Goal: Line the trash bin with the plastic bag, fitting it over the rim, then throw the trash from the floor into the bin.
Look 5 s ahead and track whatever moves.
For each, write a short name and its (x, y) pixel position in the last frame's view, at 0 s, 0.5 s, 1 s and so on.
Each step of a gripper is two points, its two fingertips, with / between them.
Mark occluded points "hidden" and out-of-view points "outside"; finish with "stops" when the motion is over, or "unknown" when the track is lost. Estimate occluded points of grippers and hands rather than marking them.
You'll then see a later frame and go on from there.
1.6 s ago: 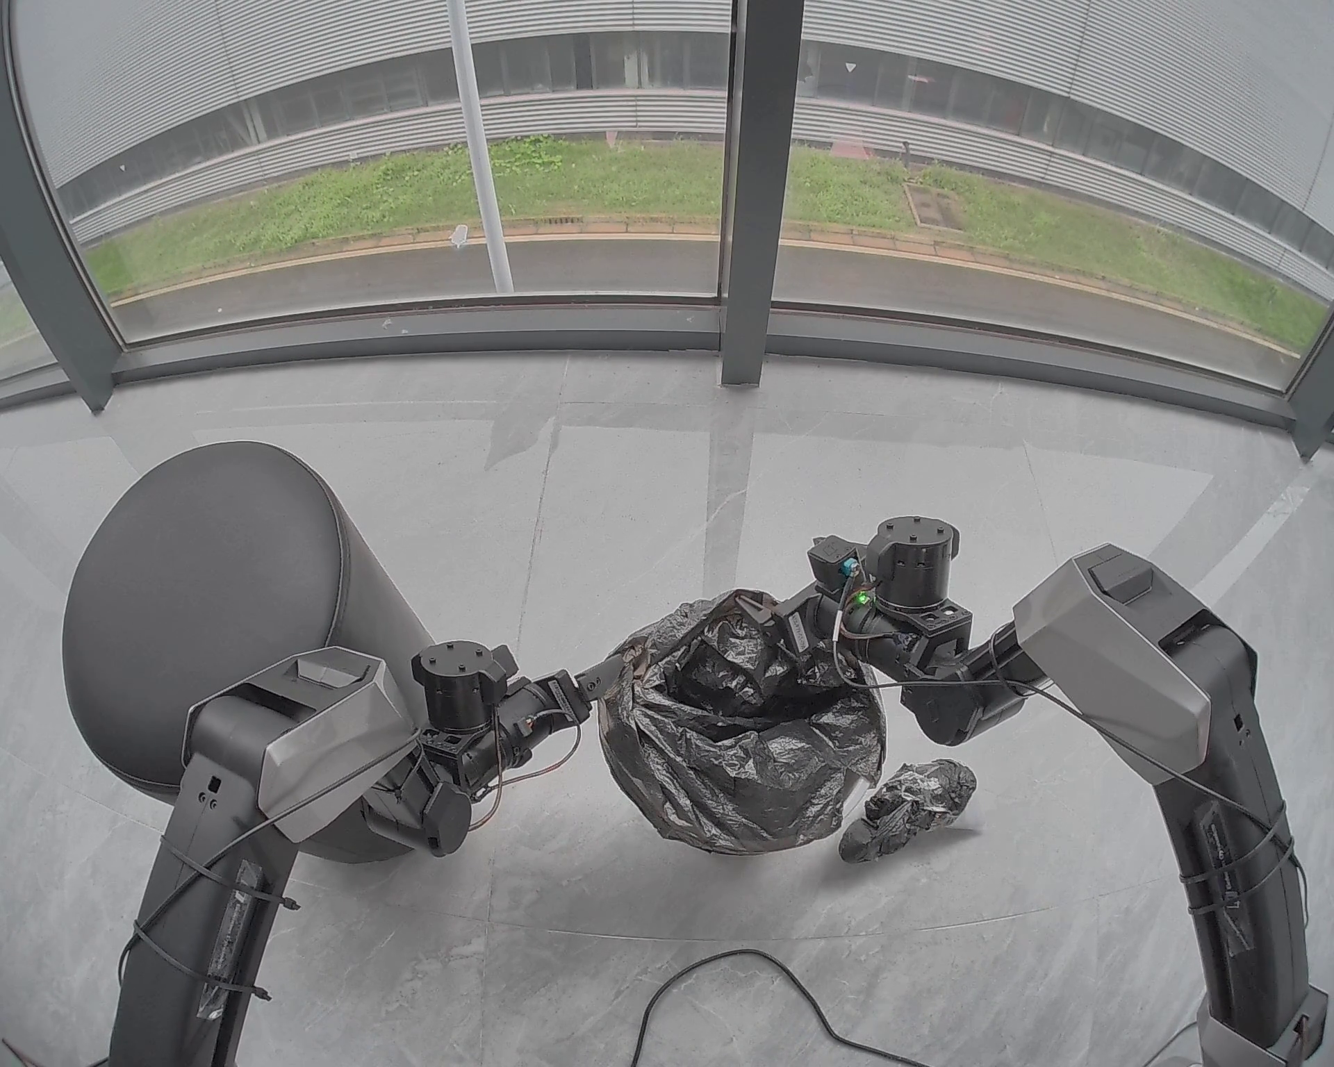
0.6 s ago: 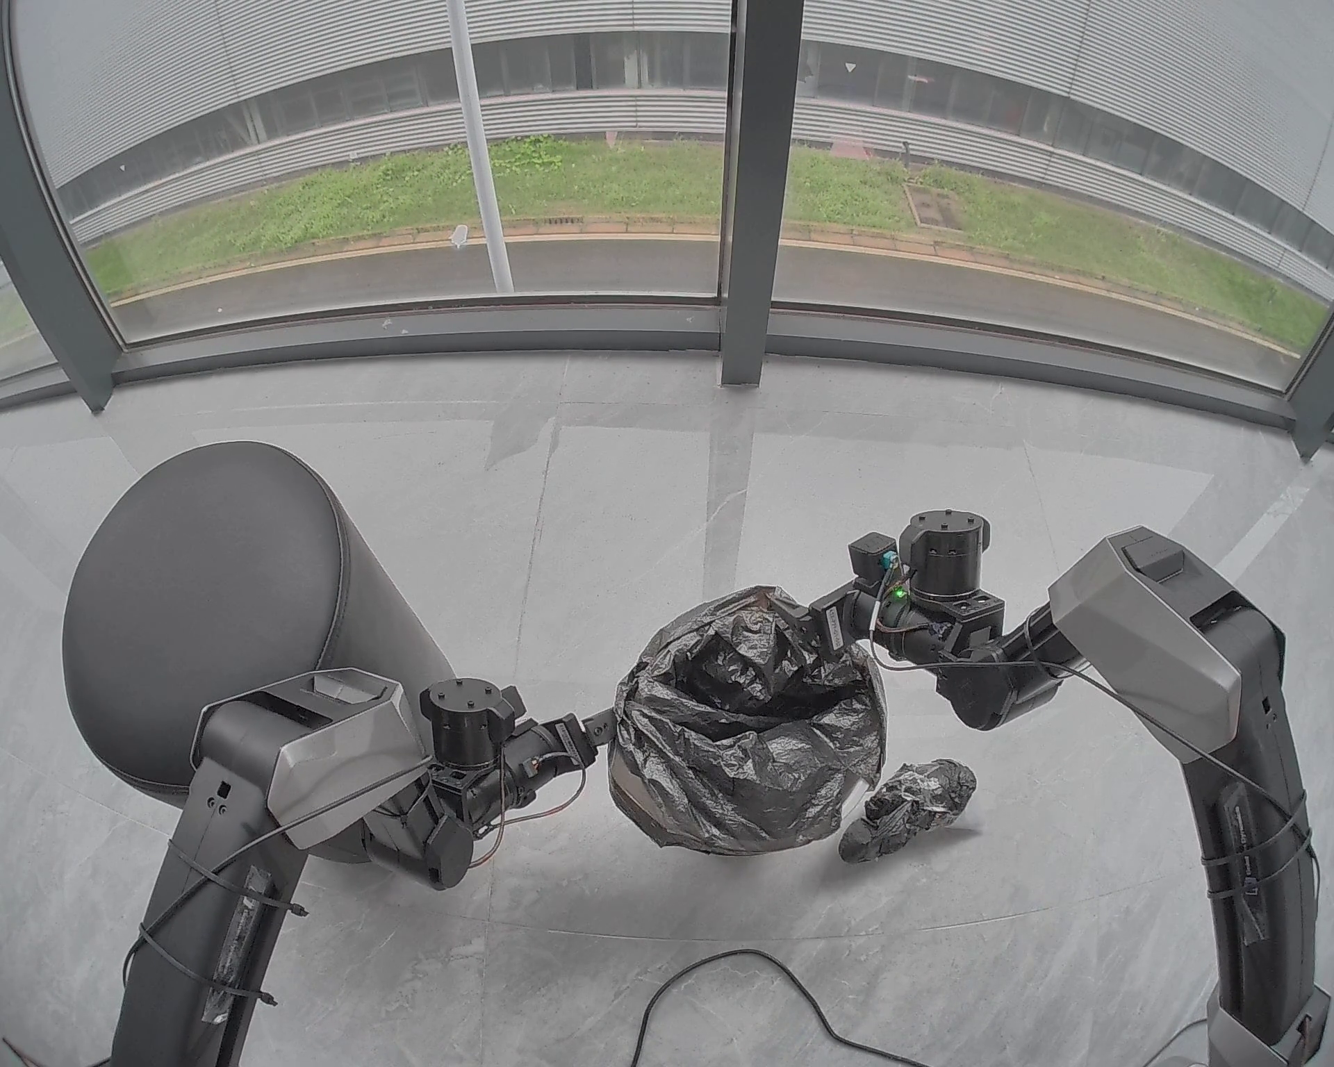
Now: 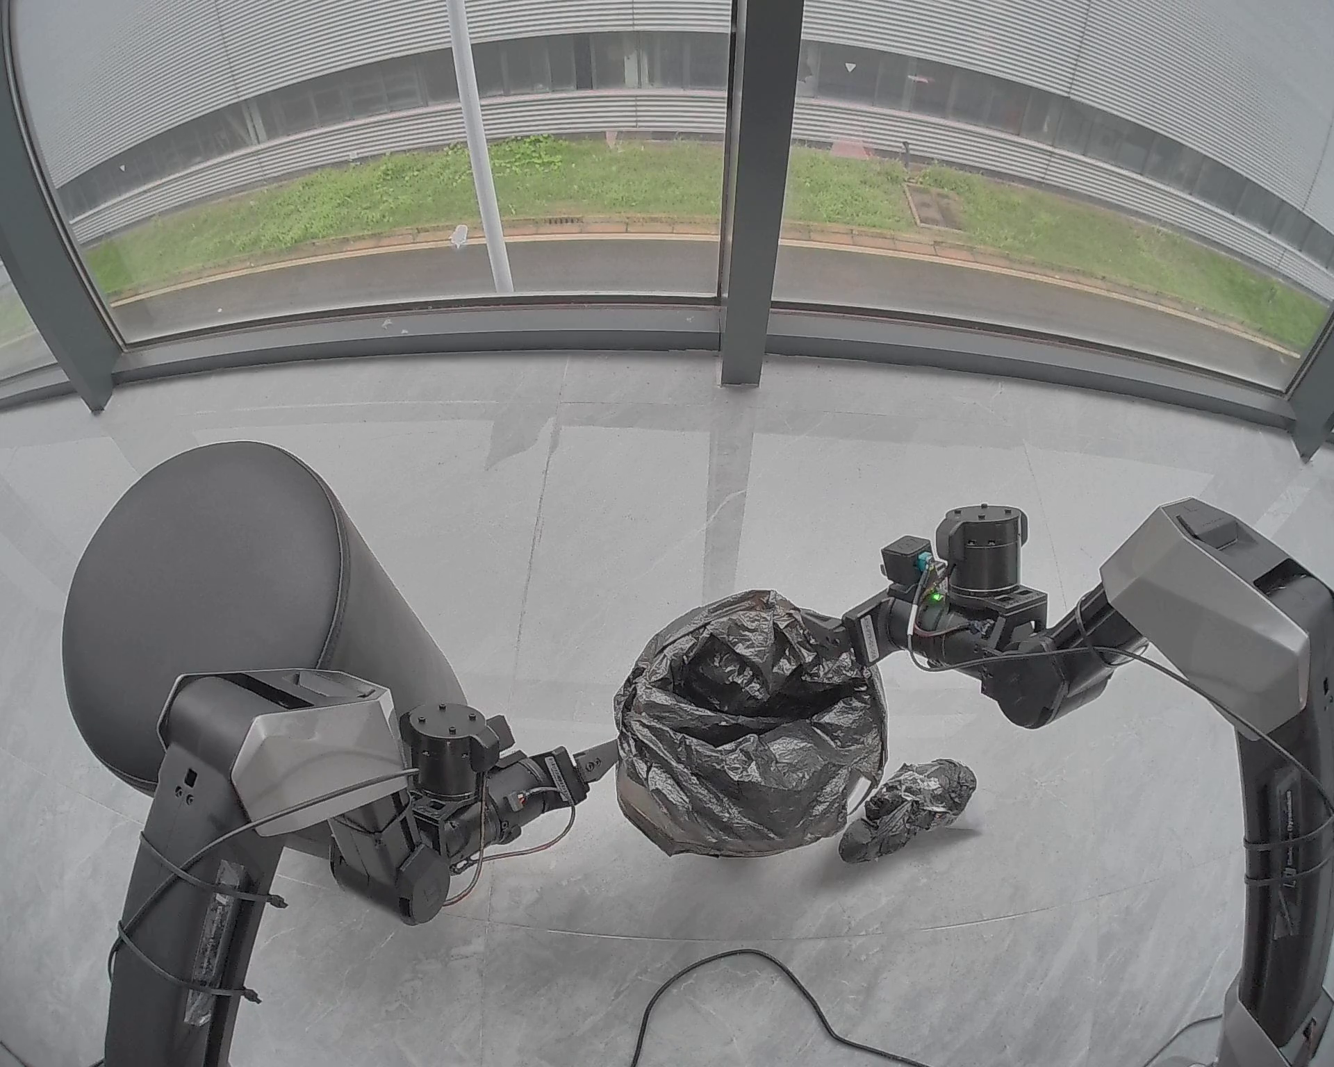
black plastic bin liner: (750, 725) (747, 706) (744, 684) (742, 658) stops
round trash bin: (744, 734) (742, 715) (739, 695) (736, 668) stops
crumpled black trash bundle: (909, 809) (906, 792) (904, 774) (901, 749) stops
robot's left gripper: (557, 756)/(624, 739) (560, 744)/(626, 716) (567, 753)/(634, 724) (568, 754)/(635, 725) (564, 758)/(632, 729) (558, 779)/(626, 751) (558, 779)/(627, 751) (558, 783)/(626, 755) (562, 786)/(631, 759) (571, 747)/(638, 718) (567, 735)/(635, 704)
robot's right gripper: (809, 610)/(884, 567) (804, 652)/(880, 598) (739, 721)/(815, 653) (710, 724)/(784, 659) (723, 710)/(793, 648) (730, 713)/(799, 653) (752, 700)/(779, 676) (769, 704)/(772, 701) (771, 750)/(774, 747) (714, 698)/(758, 650) (703, 618)/(780, 564)

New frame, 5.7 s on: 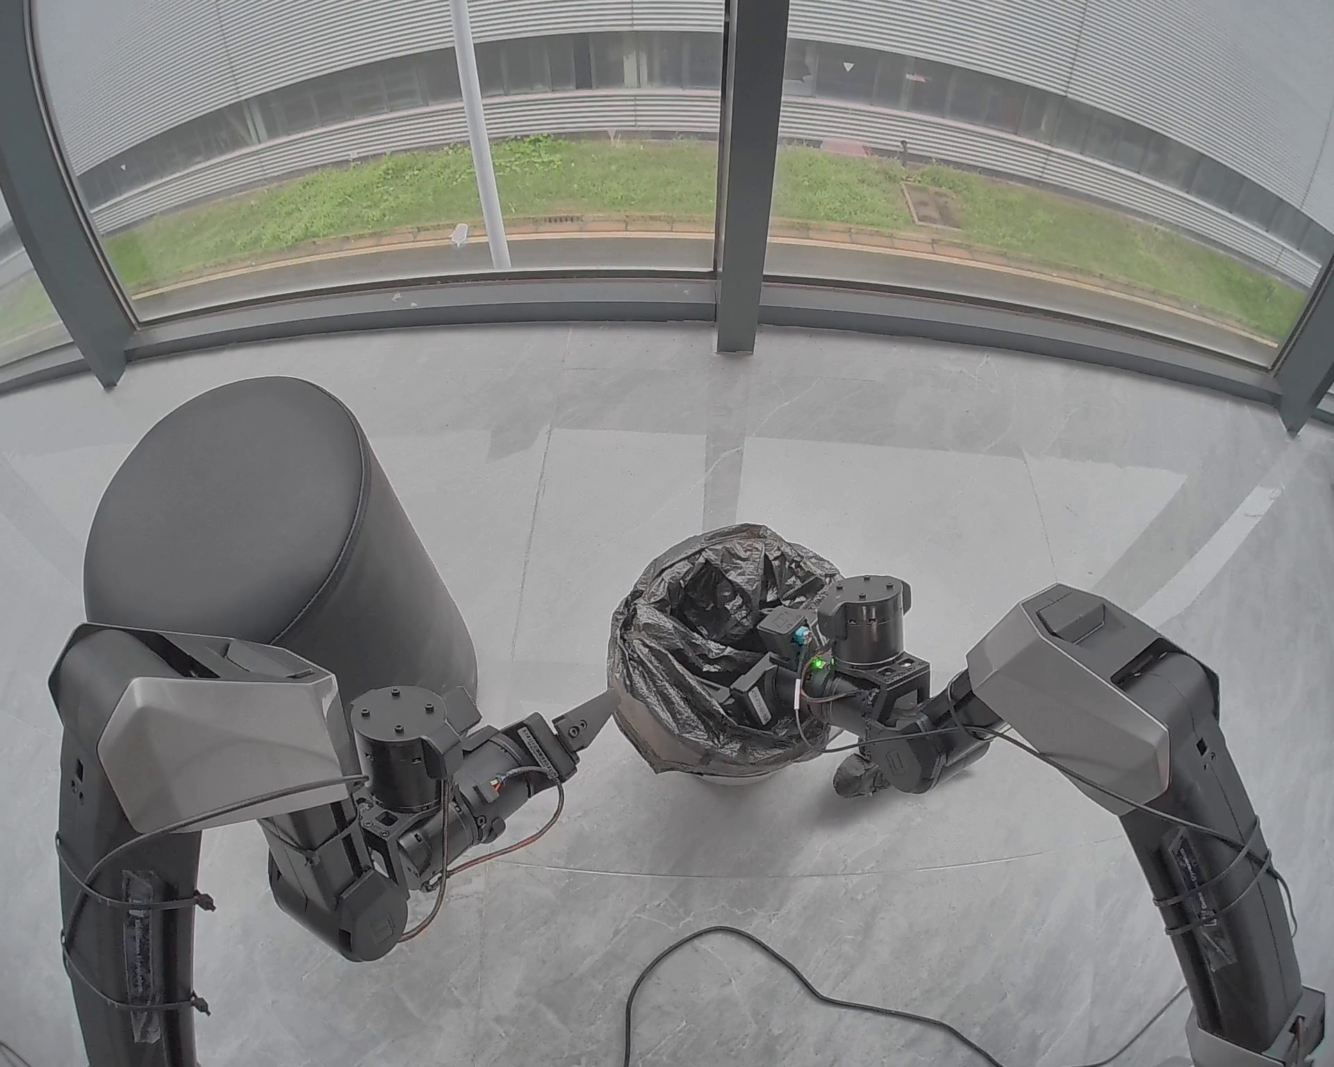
robot's right gripper: (695, 672)/(760, 612) (678, 743)/(734, 667) (708, 649)/(773, 579) (751, 628)/(818, 568) (817, 593)/(885, 541) (834, 563)/(905, 515) (860, 565)/(932, 520) (904, 571)/(975, 530) (956, 687)/(1020, 648) (960, 700)/(1013, 651) (949, 695)/(990, 640)

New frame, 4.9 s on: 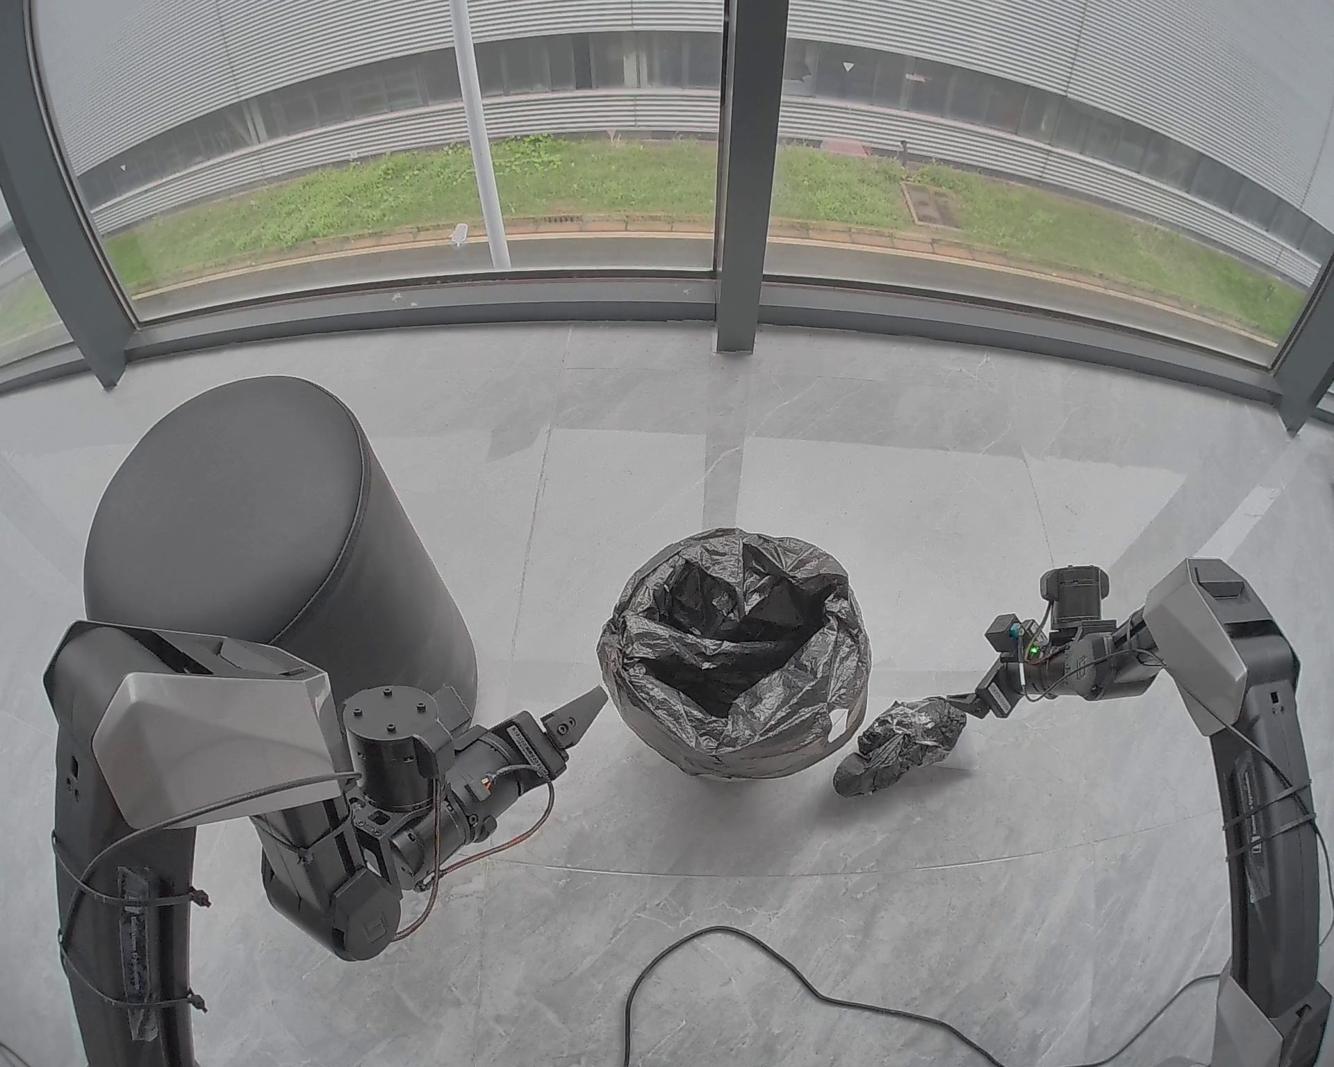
crumpled black trash bundle: (900, 744) (898, 766) (896, 787) (897, 792) (938, 674) (905, 581) (805, 567) (741, 616) (734, 631) (715, 644) (709, 657)
robot's left gripper: (533, 727)/(602, 691) (514, 726)/(580, 685) (513, 730)/(580, 689) (511, 730)/(578, 690) (503, 701)/(569, 657) (487, 666)/(554, 618) (481, 652)/(547, 602) (451, 646)/(514, 593) (406, 651)/(466, 596) (407, 652)/(468, 596) (394, 654)/(454, 598)
robot's right gripper: (954, 690)/(996, 634) (934, 706)/(973, 651) (923, 756)/(961, 704) (919, 779)/(950, 735) (973, 641)/(976, 638) (943, 570)/(946, 567) (862, 470)/(866, 466) (740, 591)/(743, 585) (764, 562)/(767, 556) (725, 590)/(727, 584) (725, 632)/(727, 626)

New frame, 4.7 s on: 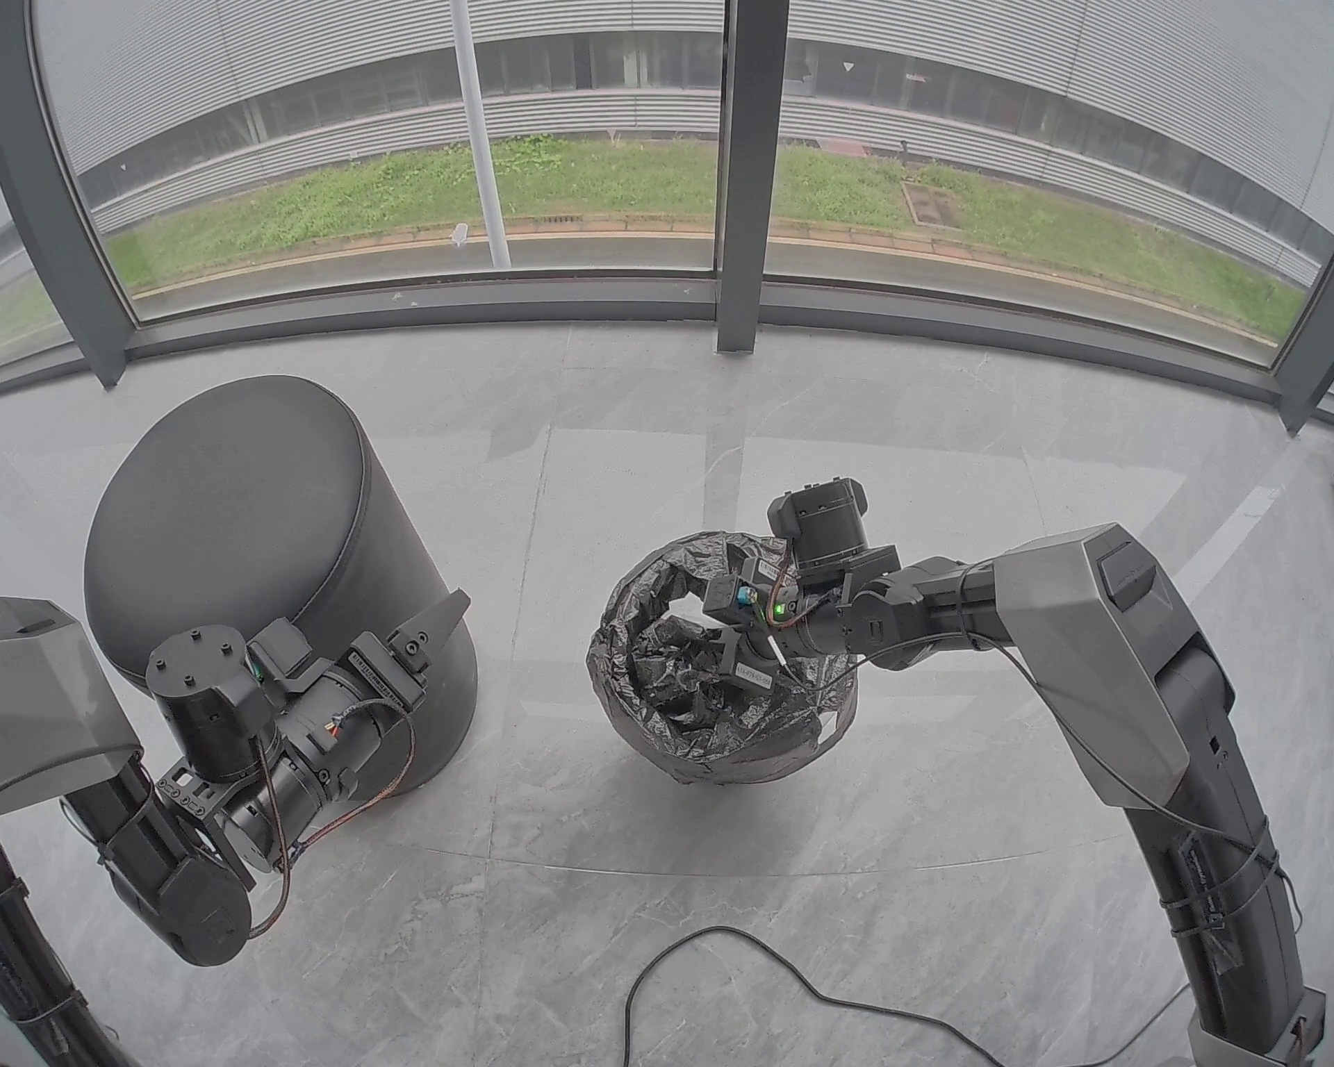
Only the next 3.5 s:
crumpled black trash bundle: (702, 656) (714, 658) (727, 659) stops
robot's left gripper: (403, 653)/(464, 597) (395, 656)/(455, 600) (396, 657)/(455, 600) (393, 652)/(453, 597) (356, 628)/(433, 613) (244, 681)/(310, 714) (147, 765)/(205, 825) (100, 837)/(174, 902)
robot's right gripper: (698, 628)/(700, 622) (743, 625)/(746, 614) (732, 647)/(764, 563) (745, 562)/(795, 485) (910, 574)/(975, 516) (1283, 515)/outside outside outside

